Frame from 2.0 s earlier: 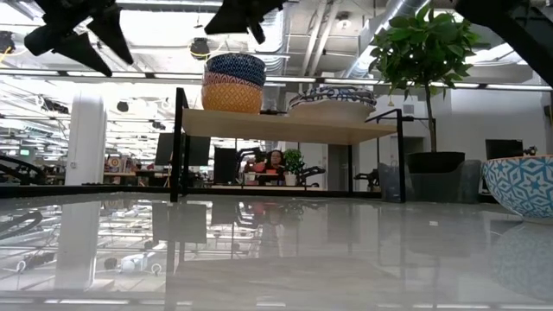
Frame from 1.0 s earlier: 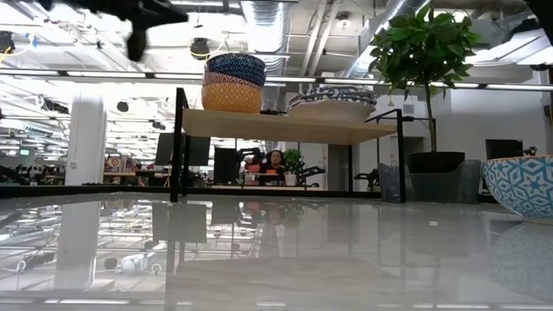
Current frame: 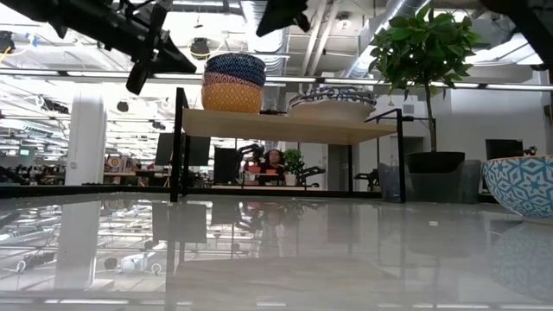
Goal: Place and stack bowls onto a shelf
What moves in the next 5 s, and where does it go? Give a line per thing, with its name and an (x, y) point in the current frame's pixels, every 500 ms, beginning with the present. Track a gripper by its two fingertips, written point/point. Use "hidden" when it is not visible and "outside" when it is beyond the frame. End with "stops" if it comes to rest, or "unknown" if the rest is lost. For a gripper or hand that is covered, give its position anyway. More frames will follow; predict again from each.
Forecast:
robot's left gripper: (194, 71)/(194, 71) (203, 78)/(203, 78) (200, 73)/(200, 73) (205, 77)/(205, 77) (205, 83)/(205, 83) (205, 77)/(205, 77) (206, 77)/(206, 77) (207, 86)/(207, 86) (206, 61)/(206, 61) (212, 77)/(212, 77) (211, 82)/(211, 82)
robot's right gripper: (259, 35)/(260, 35) (257, 38)/(257, 38) (257, 37)/(257, 38) (257, 38)/(258, 38) (260, 48)/(260, 48) (258, 58)/(259, 58) (264, 53)/(264, 54) (271, 58)/(271, 59) (273, 60)/(273, 61) (273, 61)/(274, 61) (279, 70)/(279, 70)

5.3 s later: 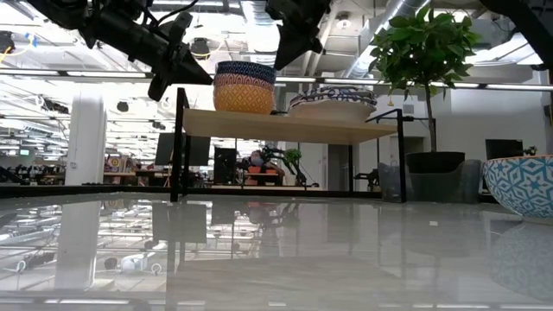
light blue star-patterned bowl: (531, 187) (531, 187) (531, 187) (531, 187) (531, 187) (531, 187) (531, 187) (531, 187) (503, 128) (408, 24) (311, 10)
robot's left gripper: (211, 82)/(211, 82) (210, 83)/(211, 83) (215, 78)/(215, 78) (211, 86)/(211, 86) (178, 56)/(178, 55) (149, 48)/(152, 27) (146, 55)/(150, 31) (147, 57)/(151, 34) (144, 63)/(149, 41) (141, 66)/(147, 45) (141, 67)/(148, 45)
robot's right gripper: (277, 70)/(277, 70) (271, 64)/(271, 65) (271, 65)/(272, 66) (276, 66)/(276, 67) (343, 44)/(346, 48) (485, 92)/(491, 93) outside outside outside (405, 32)/(407, 34) (316, 43)/(317, 44)

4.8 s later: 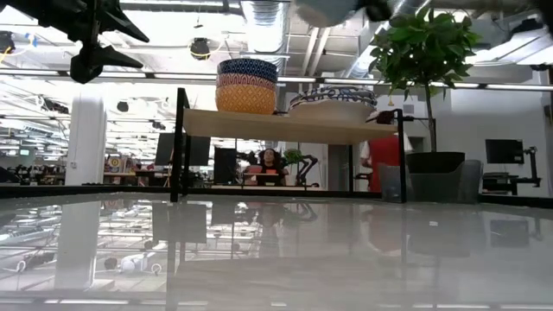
light blue star-patterned bowl: (327, 3) (287, 20) (261, 40) (252, 51) (251, 55) (250, 58) stops
robot's left gripper: (141, 66)/(147, 44) (141, 68)/(148, 46) (137, 75)/(146, 55) (136, 78)/(145, 58) (136, 78)/(145, 58) (136, 78)/(145, 58) (136, 77)/(146, 58) (137, 76)/(146, 56) outside outside outside
robot's right gripper: (341, 23)/(343, 25) (296, 51)/(297, 52) (271, 61)/(272, 62) (269, 67)/(270, 69) (266, 69)/(268, 71) (265, 67)/(269, 72) (262, 61)/(269, 72) (265, 47)/(273, 60) outside outside outside

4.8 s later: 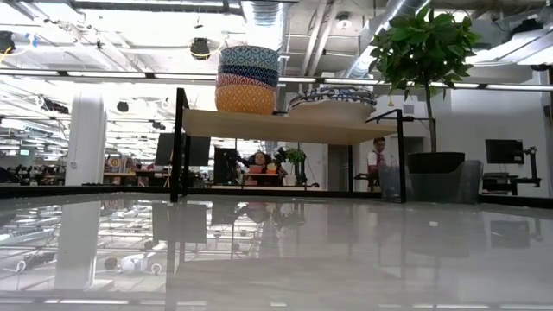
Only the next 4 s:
robot's left gripper: outside (118, 7)/outside (134, 50)/(124, 22) (141, 77)/(131, 52) (146, 88)/(137, 65) (148, 96)/(142, 73) stops
robot's right gripper: outside outside (445, 7)/(429, 31) (452, 19)/(434, 40) (450, 33)/(432, 52) (448, 42)/(432, 63) stops

